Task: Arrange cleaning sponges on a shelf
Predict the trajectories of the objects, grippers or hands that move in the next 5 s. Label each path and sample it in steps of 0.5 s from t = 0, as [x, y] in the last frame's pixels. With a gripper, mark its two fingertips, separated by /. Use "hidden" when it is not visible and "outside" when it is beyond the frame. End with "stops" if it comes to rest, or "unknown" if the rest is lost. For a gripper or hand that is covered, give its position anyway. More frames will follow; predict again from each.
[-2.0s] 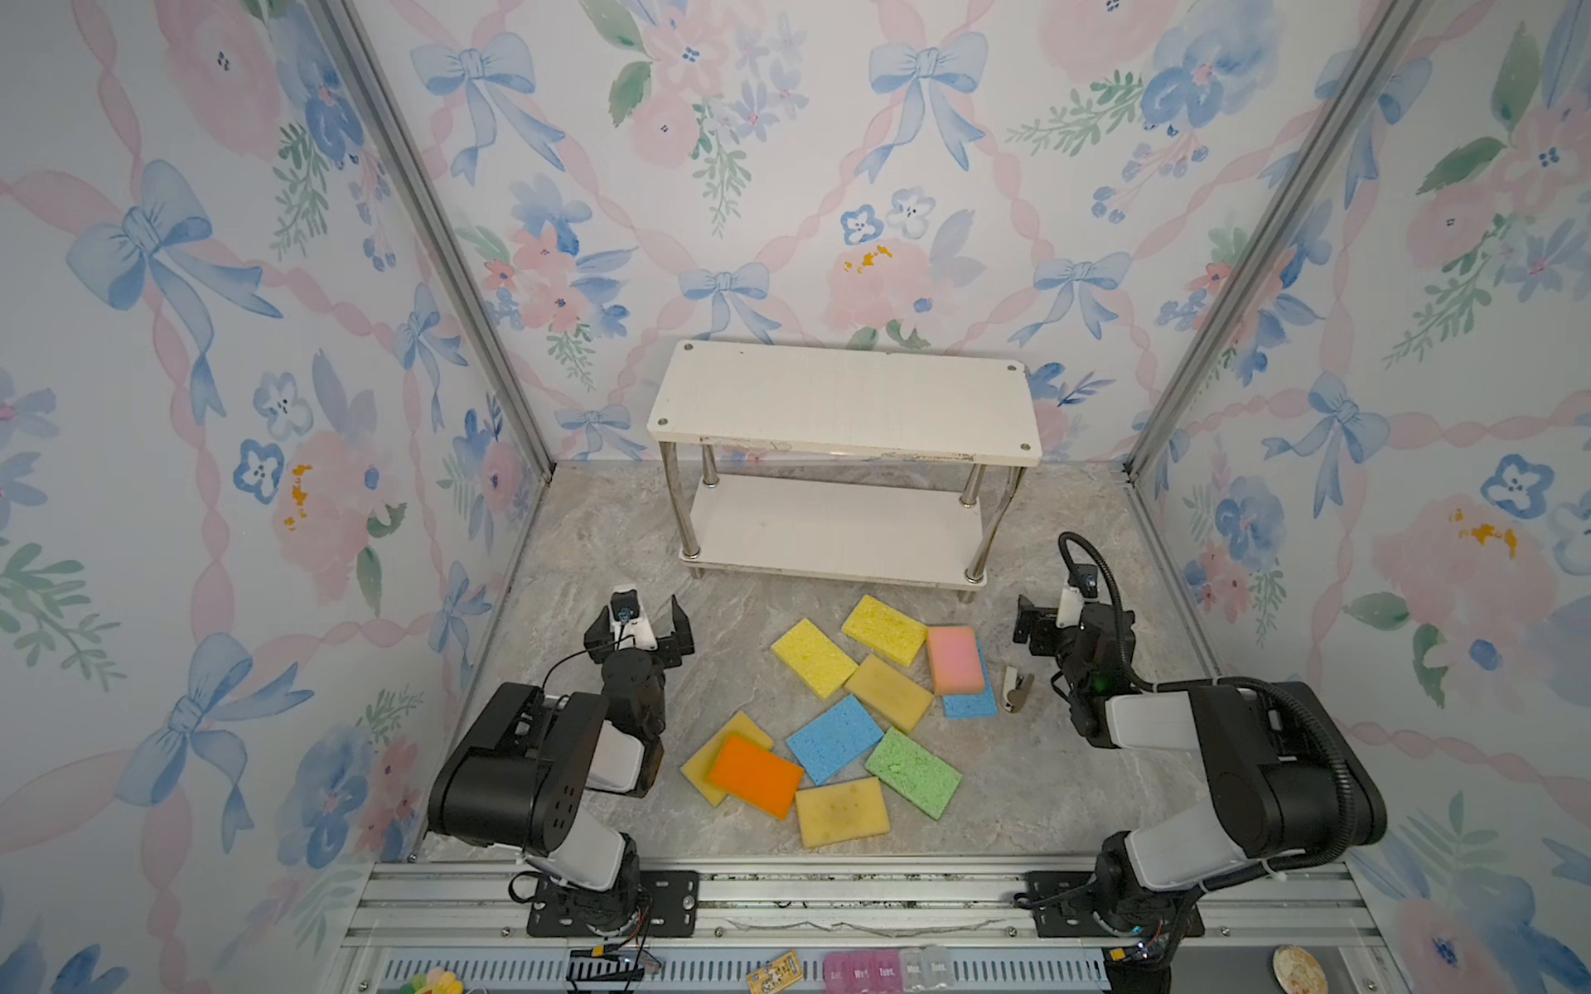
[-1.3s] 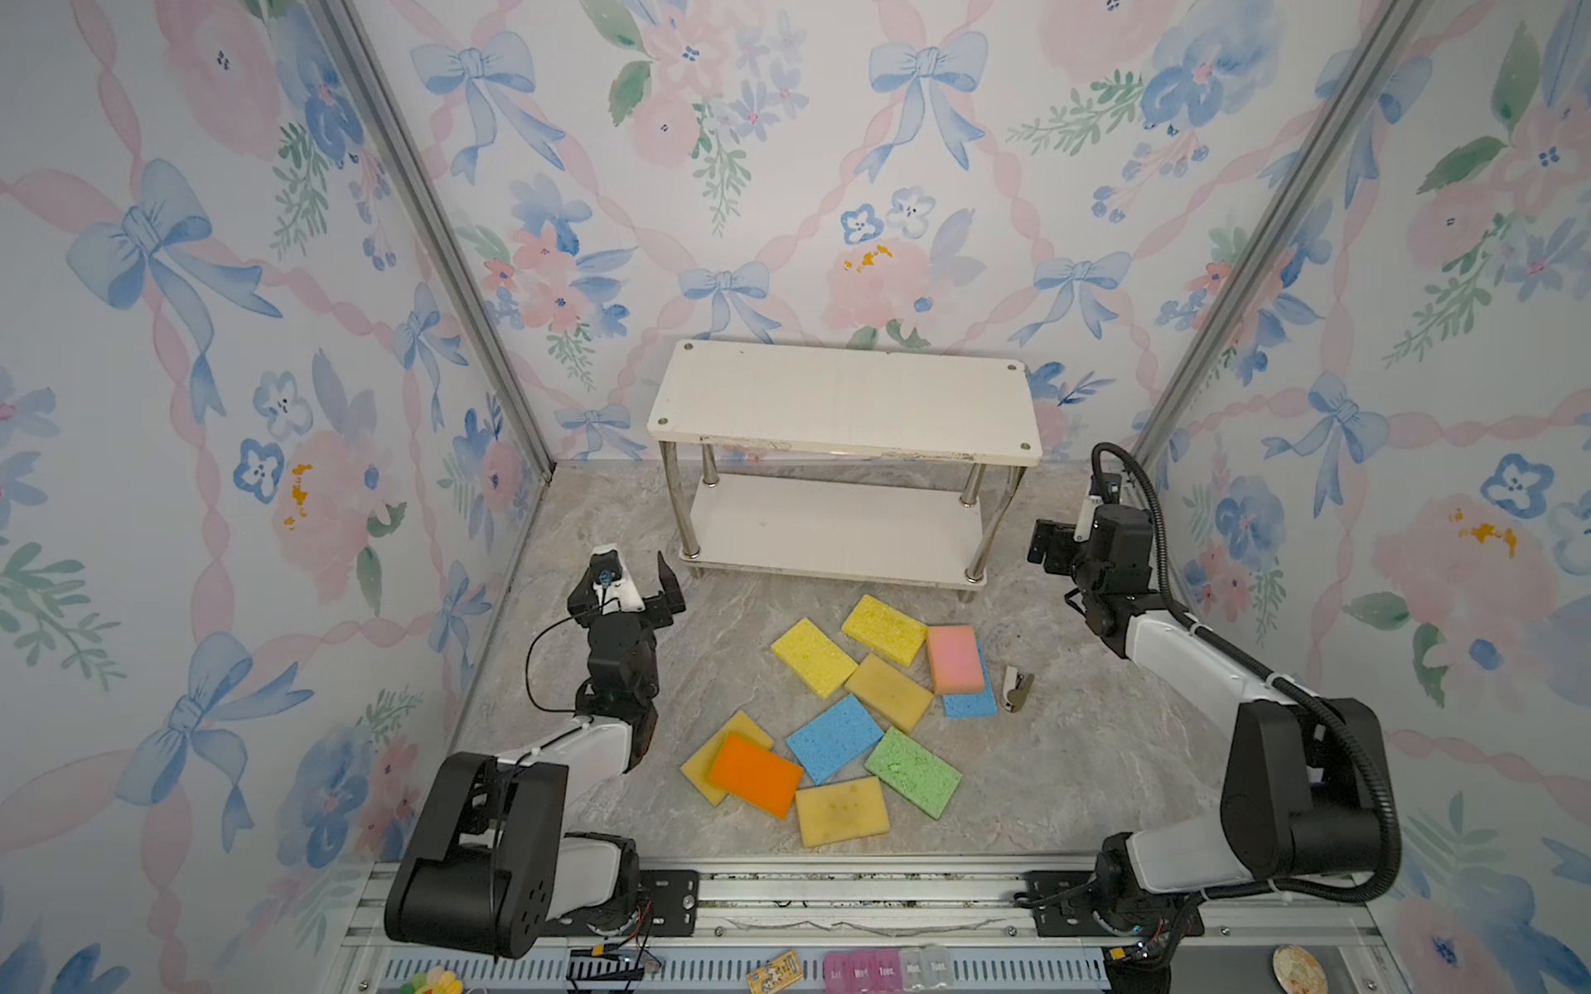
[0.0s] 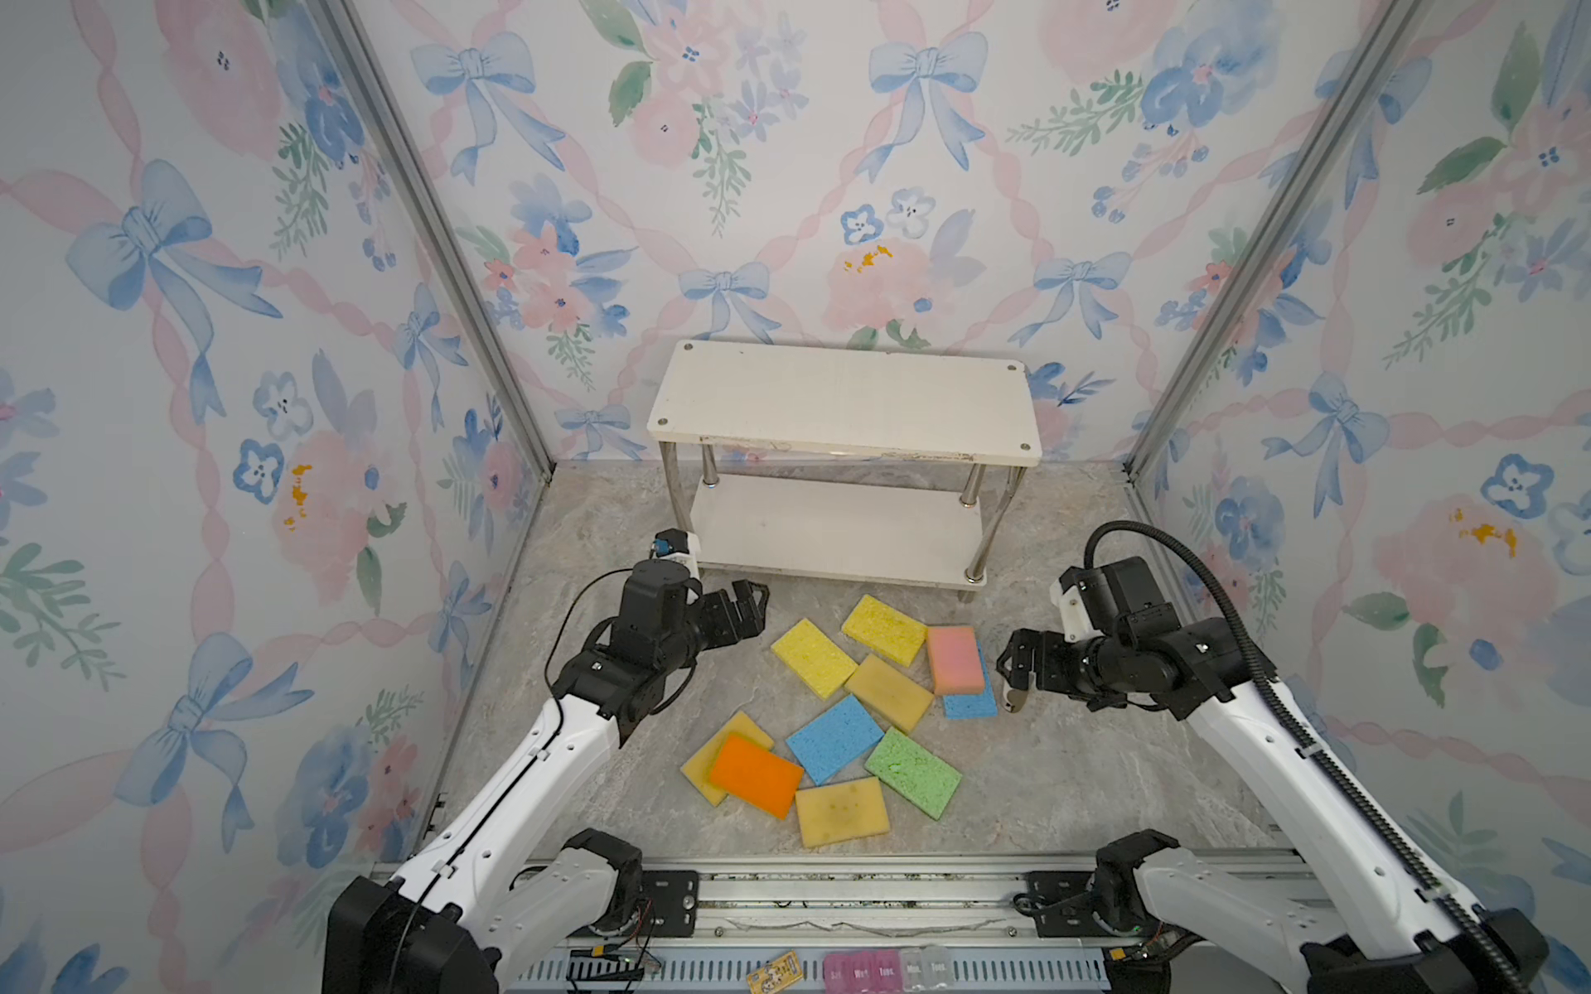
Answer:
white two-tier shelf: [840, 465] [840, 465] [840, 465] [840, 464] [840, 461] [842, 468] [853, 497] [855, 509] stops
robot's left gripper: [708, 604]/[765, 590] [685, 588]/[741, 566] [655, 508]/[711, 499] [660, 474]/[706, 470] [674, 449]/[694, 449] [677, 461]/[685, 462] [679, 505]/[687, 506] [666, 537]/[715, 542] [636, 559]/[705, 563] [671, 631]/[721, 618] [712, 674]/[763, 656]
robot's right gripper: [999, 665]/[1063, 678] [966, 639]/[1026, 650] [979, 519]/[1038, 525] [976, 501]/[1026, 505] [979, 496]/[1002, 500] [987, 501]/[1009, 505] [1003, 531]/[1025, 534] [1003, 543]/[1061, 546] [1035, 559]/[1099, 565] [996, 664]/[1055, 671] [962, 677]/[1023, 682]

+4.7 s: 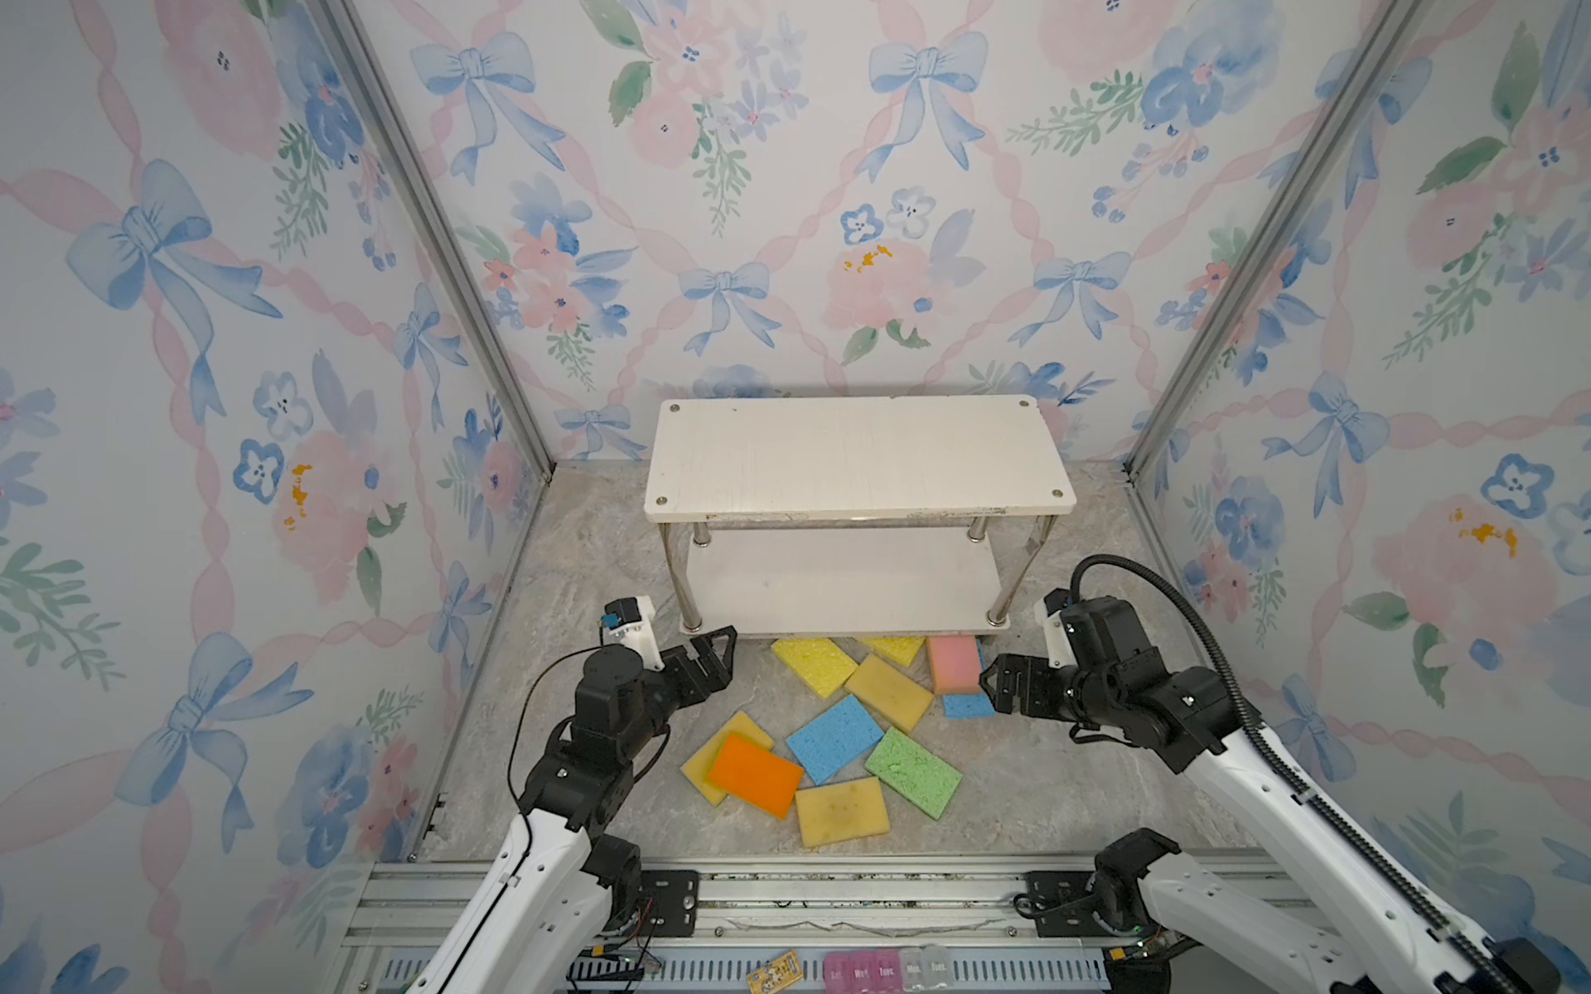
pink sponge: [955, 659] [955, 659] [955, 659] [955, 659] [955, 659] [953, 662] [932, 663] [878, 653] [834, 656] stops
robot's left gripper: [685, 650]/[734, 632] [718, 664]/[770, 646] [726, 655]/[778, 639] [727, 656]/[778, 639] [727, 657]/[777, 638] [726, 662]/[775, 643] [735, 660]/[780, 641] [765, 652]/[796, 631] [782, 659]/[807, 640] [800, 654]/[818, 641] [807, 649]/[813, 645]
robot's right gripper: [982, 680]/[1042, 688] [945, 664]/[1006, 665] [919, 672]/[977, 667] [926, 669]/[985, 663] [925, 673]/[974, 668] [930, 682]/[965, 676] [931, 687]/[968, 677] [858, 681]/[892, 664] [823, 684]/[855, 664] [814, 689]/[845, 667] [807, 690]/[846, 663]

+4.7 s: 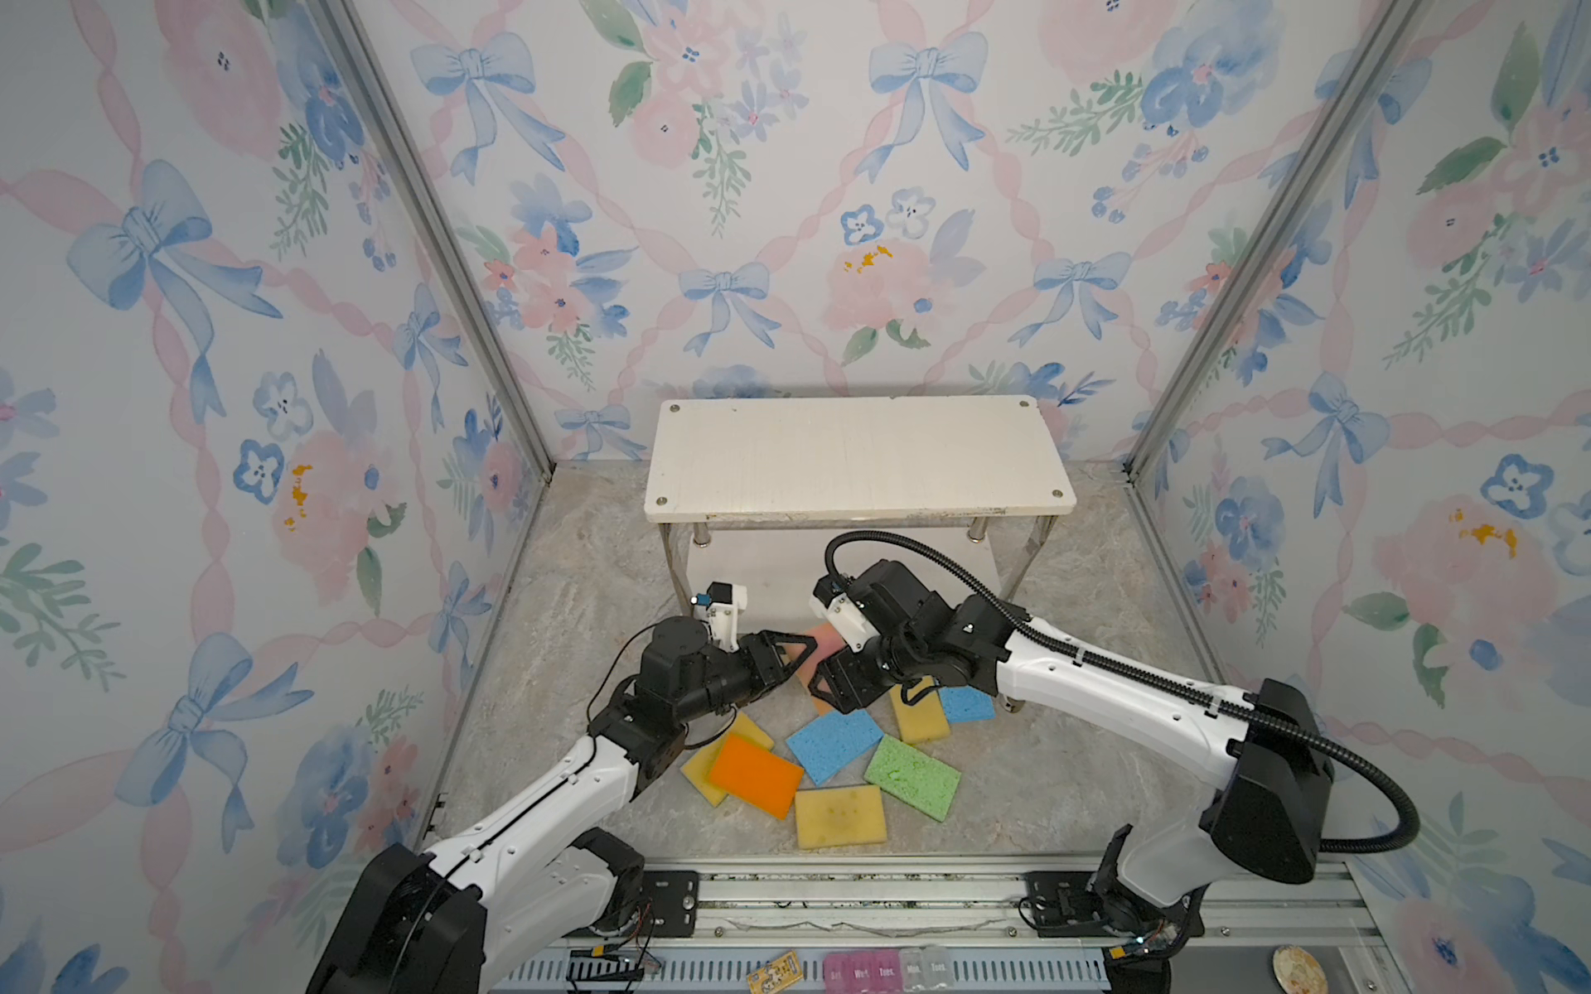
pink sponge: [825, 656] [825, 658] [823, 655] [820, 649] [818, 644] [818, 641] [820, 641] [809, 632] [778, 621] [736, 604] [728, 599]
robot's left gripper: [803, 653]/[815, 644] [807, 649]/[813, 644] [795, 642]/[799, 636] [795, 638]/[798, 632] [795, 636]/[797, 630] [793, 635]/[796, 628] [792, 640]/[797, 628] [754, 650]/[772, 624] [673, 665]/[721, 630] [631, 663]/[684, 628] [620, 671]/[680, 641]
robot's right gripper: [811, 691]/[843, 668] [811, 687]/[861, 658] [857, 672]/[892, 687] [835, 644]/[853, 662] [835, 651]/[849, 664] [837, 656]/[848, 665] [844, 658]/[851, 662] [836, 646]/[845, 651] [797, 637]/[808, 643] [746, 619]/[756, 628] [737, 615]/[747, 627]

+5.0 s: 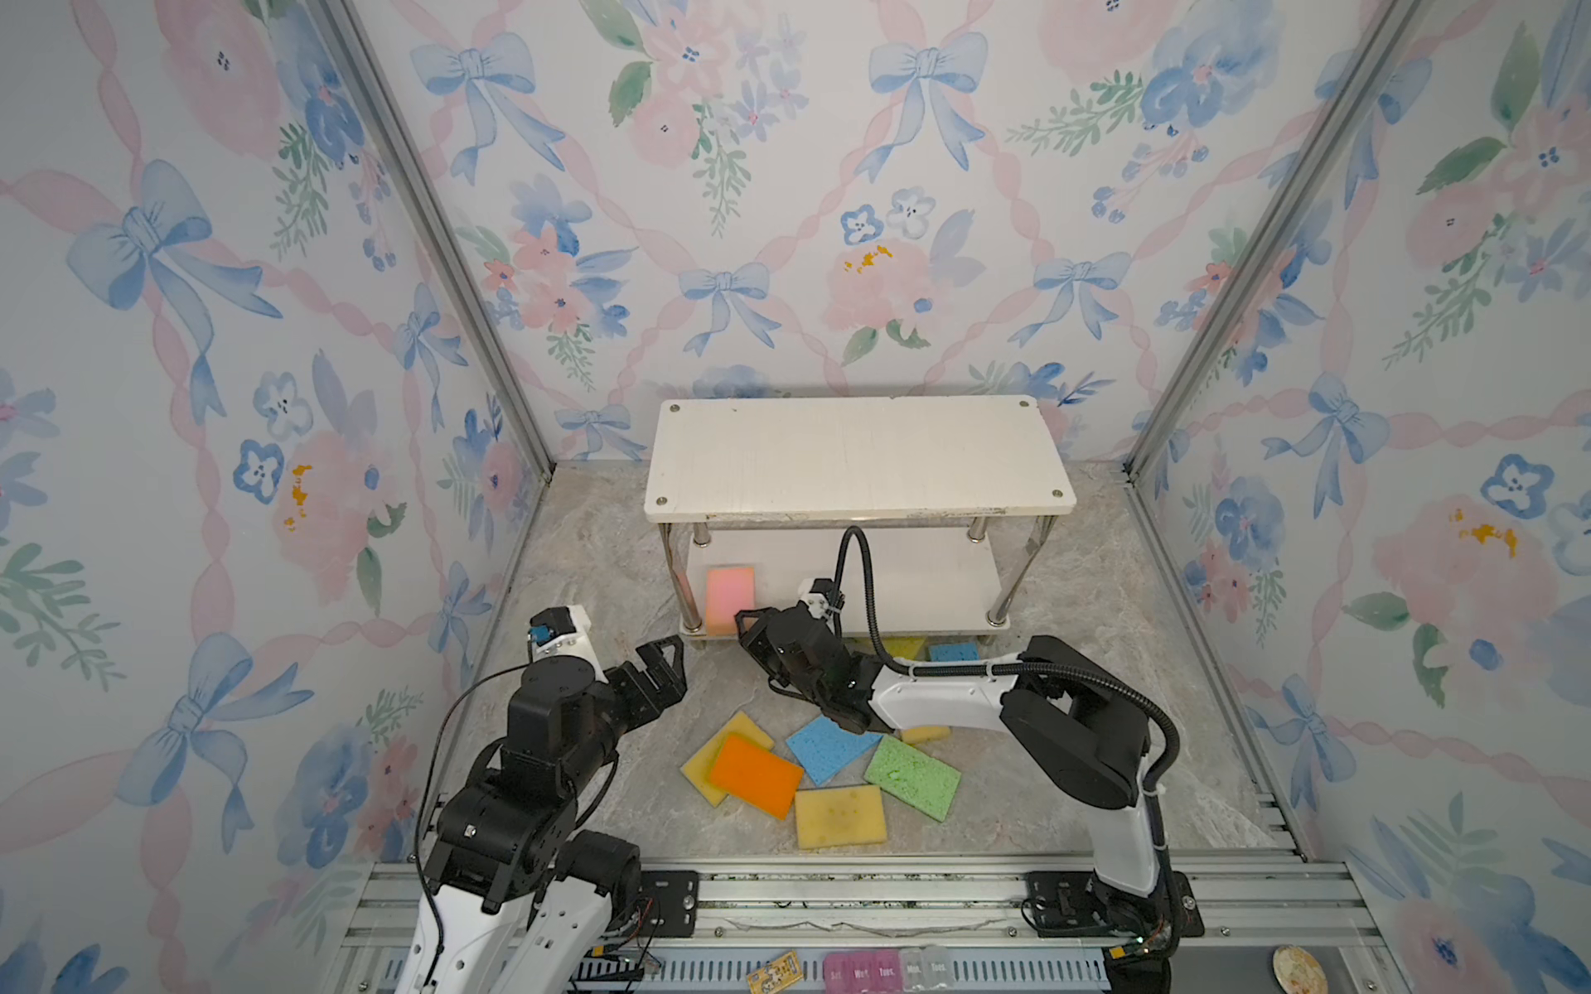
robot's left gripper: [620, 671]/[680, 641] [618, 672]/[679, 644] [618, 672]/[679, 644] [618, 675]/[678, 645] [618, 676]/[674, 649] [618, 677]/[674, 650] [618, 679]/[674, 652] [619, 680]/[675, 652] [637, 699]/[693, 673] [676, 738]/[722, 706] [680, 734]/[719, 693]
robot's right gripper: [737, 615]/[747, 627] [728, 614]/[743, 632] [724, 615]/[753, 649] [720, 635]/[752, 666] [689, 647]/[718, 675] [688, 629]/[716, 655] [693, 610]/[718, 636] [693, 605]/[717, 631] [716, 652]/[755, 669] [808, 741]/[860, 723] [776, 799]/[814, 748]

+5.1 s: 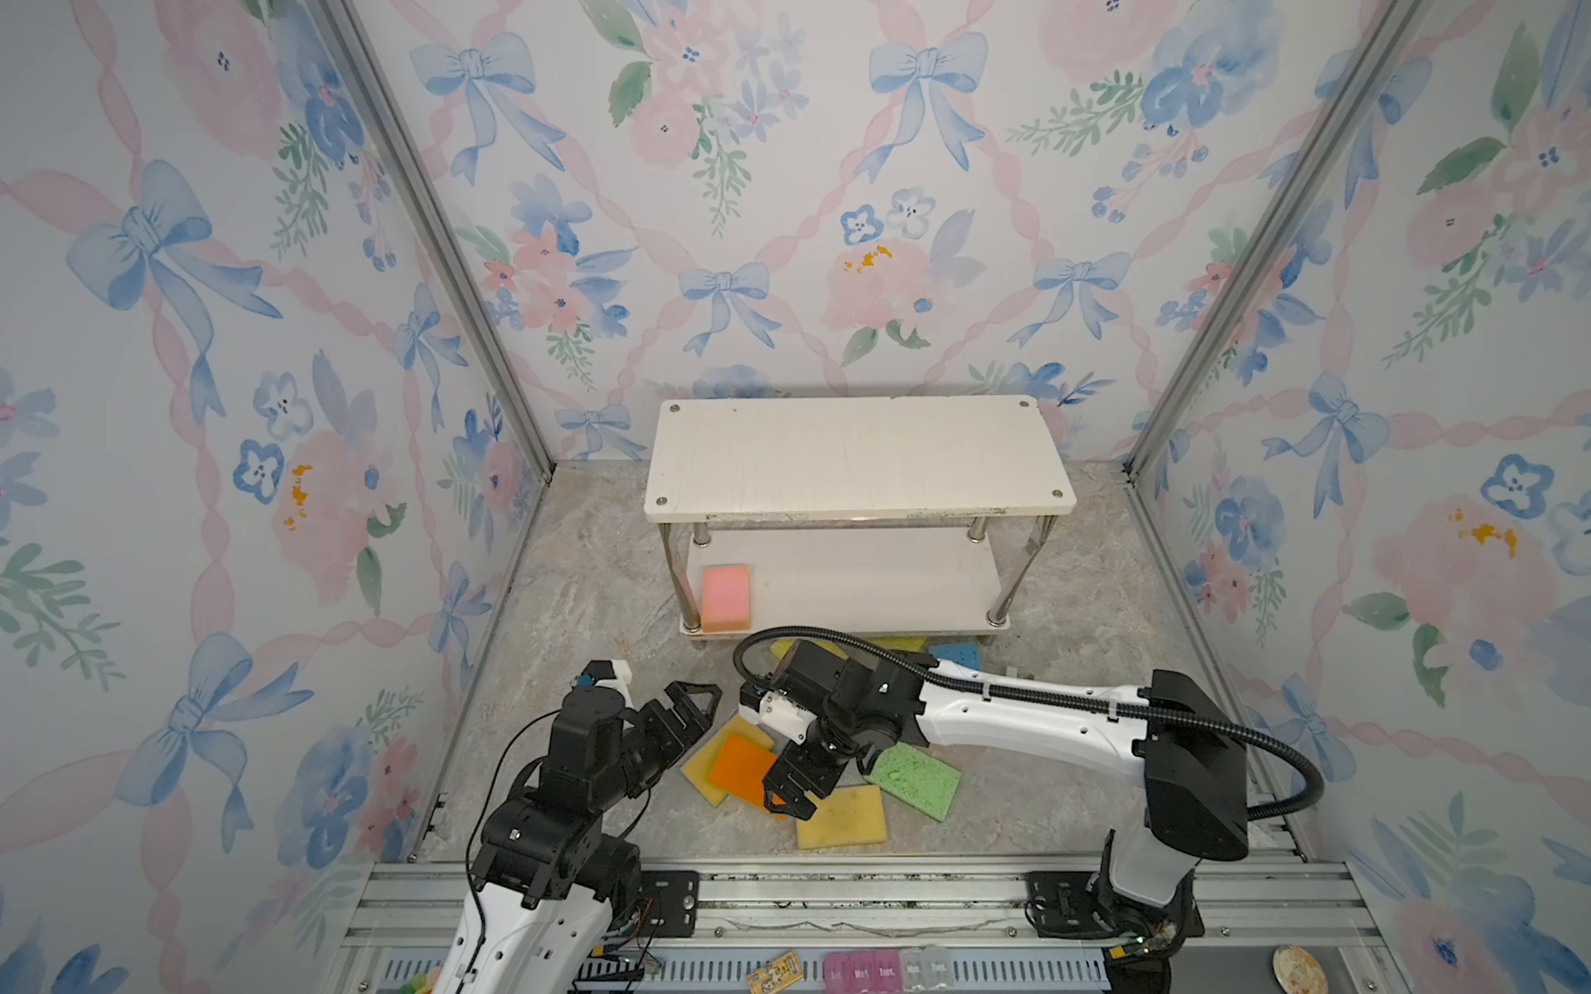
orange sponge: [756, 773] [756, 773] [755, 772] [754, 767] [757, 749] [761, 731] [810, 695] [829, 676] [825, 671] [813, 654] [821, 652]
robot's left gripper: [679, 732]/[718, 690] [666, 720]/[706, 676] [631, 719]/[677, 673] [629, 720]/[675, 674] [630, 722]/[676, 676] [644, 713]/[689, 672] [723, 672]/[756, 642] [777, 662]/[807, 646] [800, 653]/[804, 651] [786, 638]/[788, 637] [798, 636]/[799, 635]
robot's right gripper: [769, 808]/[804, 753] [750, 809]/[783, 749] [742, 808]/[775, 753] [743, 801]/[778, 746] [750, 794]/[772, 760] [759, 747]/[785, 718] [816, 697]/[845, 677] [812, 700]/[841, 681] [807, 694]/[836, 675] [849, 674]/[887, 664] [858, 660]/[875, 663]

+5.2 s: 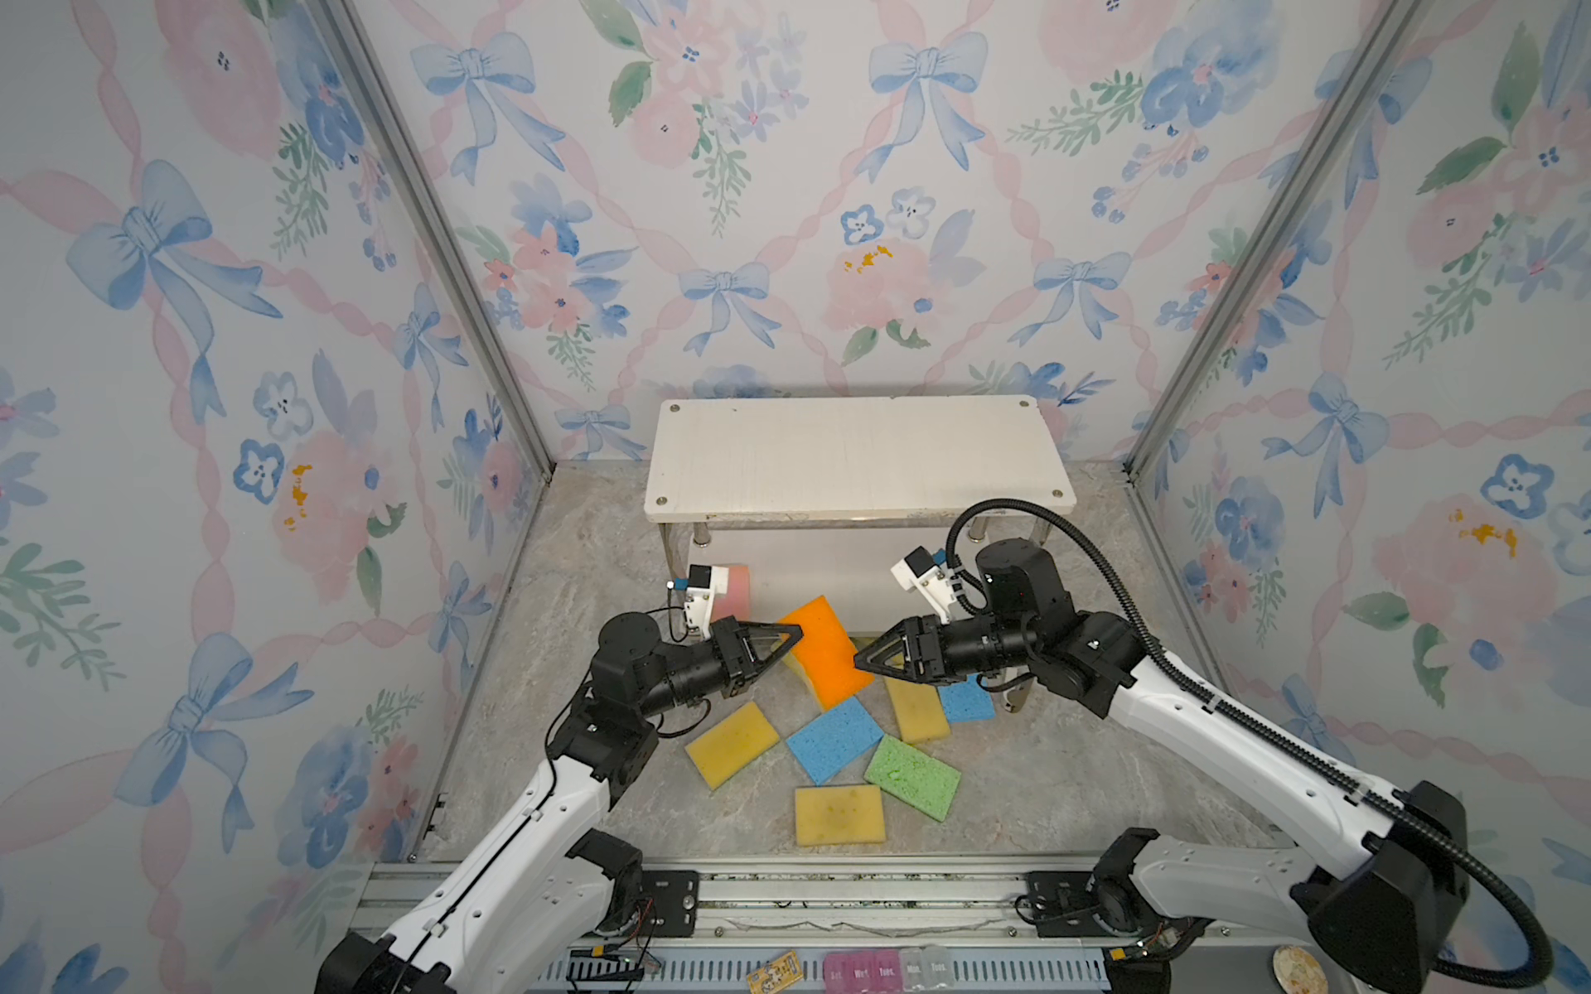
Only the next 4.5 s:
orange sponge: [825, 651] [823, 649] [834, 636] [811, 615] [786, 601] [773, 589] [773, 579] [779, 589] stops
robot's left gripper: [799, 635]/[799, 634] [798, 632]/[799, 631] [778, 635]/[792, 614] [682, 636]/[725, 609] [655, 665]/[705, 636] stops
robot's right gripper: [856, 661]/[873, 664] [851, 673]/[858, 674] [857, 667]/[858, 667] [836, 638]/[840, 640] [791, 623]/[795, 625] [782, 611]/[786, 613] [783, 600]/[787, 602] [786, 608]/[790, 611] [792, 617]/[797, 620] [785, 615]/[797, 623]

